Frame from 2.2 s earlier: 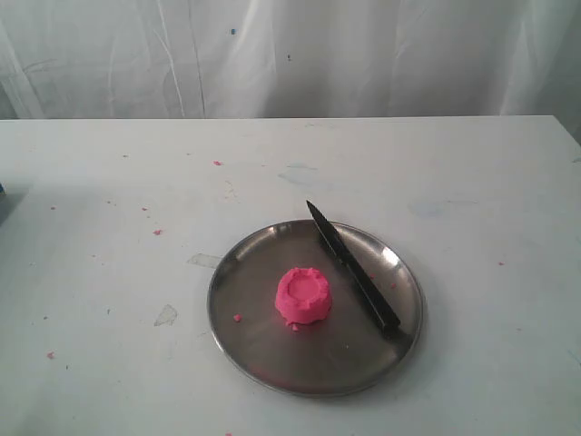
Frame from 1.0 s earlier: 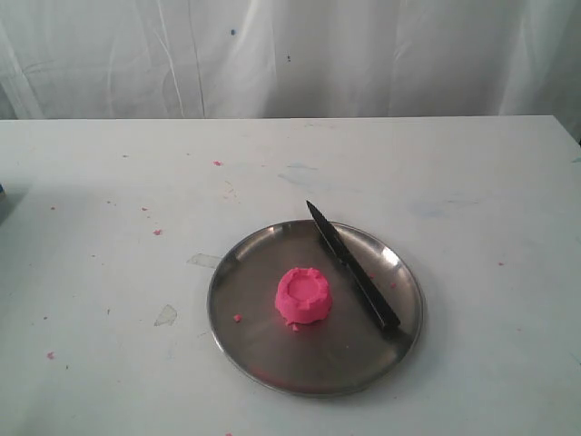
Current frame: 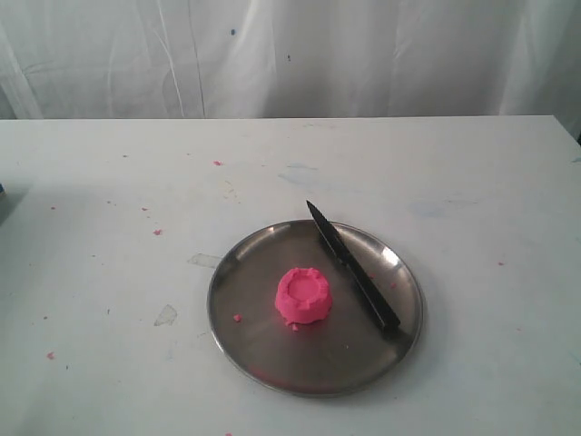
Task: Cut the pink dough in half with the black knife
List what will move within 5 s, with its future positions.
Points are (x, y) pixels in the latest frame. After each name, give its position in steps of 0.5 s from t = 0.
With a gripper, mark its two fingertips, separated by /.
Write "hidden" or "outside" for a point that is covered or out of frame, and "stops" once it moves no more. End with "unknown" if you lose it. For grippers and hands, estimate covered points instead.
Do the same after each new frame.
black knife: (353, 268) (353, 268) (353, 268) (353, 268) (353, 268) (353, 268) (353, 268) (353, 268) (350, 269) (375, 288) (385, 300)
right gripper: outside outside outside (377, 255)/(371, 245) (371, 272)/(382, 262) (364, 289)/(392, 279) (359, 300)/(390, 289) (361, 305)/(391, 294) (366, 304)/(383, 296) (399, 322)/(412, 316) (412, 339)/(425, 333)

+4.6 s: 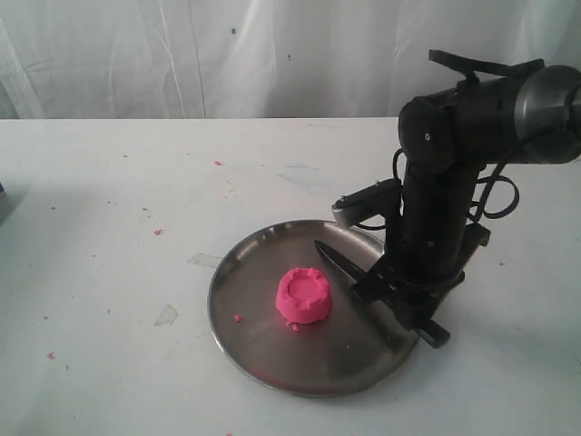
black knife: (381, 292) (386, 302) (391, 312) (396, 322) (390, 306) (384, 296) (384, 306) (384, 313) (381, 315) stops
right gripper: (407, 326)/(419, 321) (414, 342)/(427, 336) (421, 358)/(435, 351) (428, 374)/(442, 366) (420, 358)/(434, 351) (414, 349)/(428, 342) (408, 344)/(435, 336) (440, 272)/(466, 266) (469, 291)/(466, 276) (460, 351)/(440, 326) (444, 367)/(422, 338)

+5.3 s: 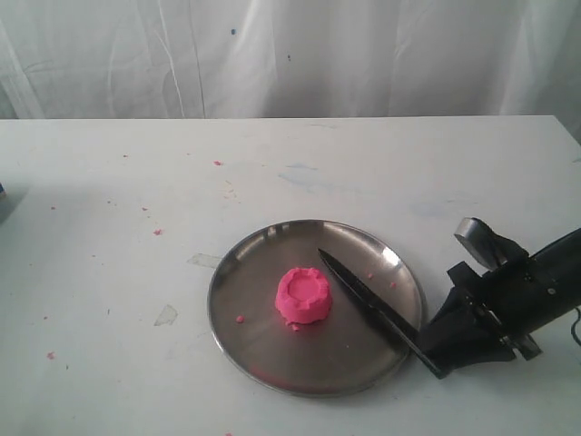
black knife: (382, 313) (381, 315) (386, 312) (389, 308) (379, 295) (363, 275) (369, 222) (352, 222) (348, 232) (347, 240) (342, 262)
right gripper: (441, 367)/(418, 338) (429, 367)/(408, 341) (430, 374)/(413, 351) (427, 370)/(415, 350) (419, 355)/(407, 336) (407, 335)/(396, 314) (415, 290)/(404, 271) (405, 294)/(394, 274) (404, 302)/(393, 282) (405, 308)/(397, 288) (404, 321)/(405, 304)

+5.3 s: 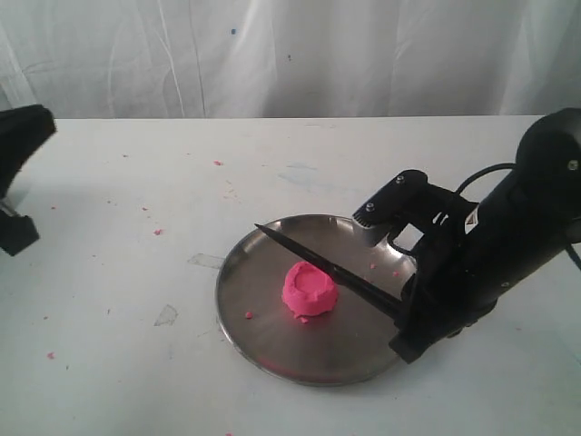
black knife: (339, 275) (334, 268) (333, 271) (335, 274) (337, 276) (341, 284) (343, 288) (341, 292) stops
left gripper: (54, 126)/(49, 113) (253, 202)/(252, 192) (278, 210)/(277, 201) (279, 218)/(279, 209) (281, 226)/(281, 217) (281, 229)/(281, 221) (278, 232)/(278, 224) (289, 228)/(289, 220) (292, 242)/(292, 234) stops
right gripper: (404, 329)/(409, 313) (392, 316)/(398, 302) (387, 314)/(392, 301) (387, 317)/(393, 304) (388, 320)/(394, 306) (392, 328)/(398, 314) (396, 333)/(402, 319) (395, 340)/(402, 326) stops

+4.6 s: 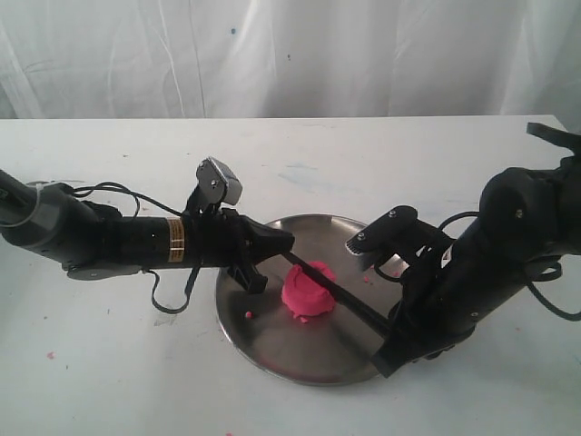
left gripper: (292, 244)/(292, 236) (290, 244)/(290, 236) (289, 248)/(289, 241) (288, 251)/(288, 244) stops

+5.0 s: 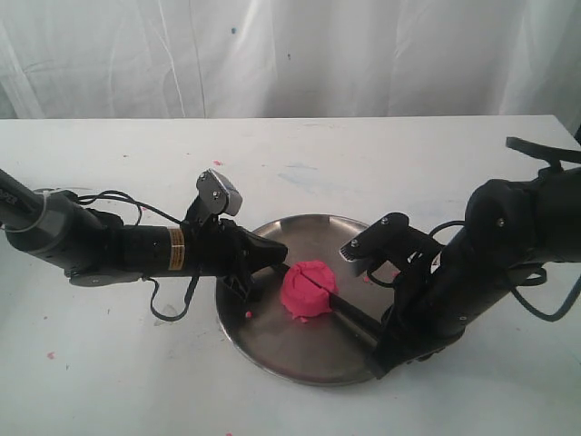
black knife: (337, 303) (334, 302) (333, 302) (333, 302) (333, 300) (331, 295) (330, 292) (329, 295) (327, 299) (325, 303) (322, 303)
left gripper: (286, 254)/(286, 247) (284, 253)/(284, 245) (283, 252)/(283, 244) (283, 252)/(283, 244) (282, 247)/(282, 239) (278, 222)/(278, 214) (242, 128)/(242, 117) outside outside outside outside
right gripper: (386, 342)/(392, 329) (382, 341)/(389, 327) (381, 341)/(388, 327) (381, 341)/(388, 327) (381, 340)/(387, 327) (379, 338)/(386, 325) (378, 337)/(385, 324) (376, 339)/(384, 326) (375, 341)/(382, 328) (373, 344)/(380, 331) (370, 343)/(378, 331)

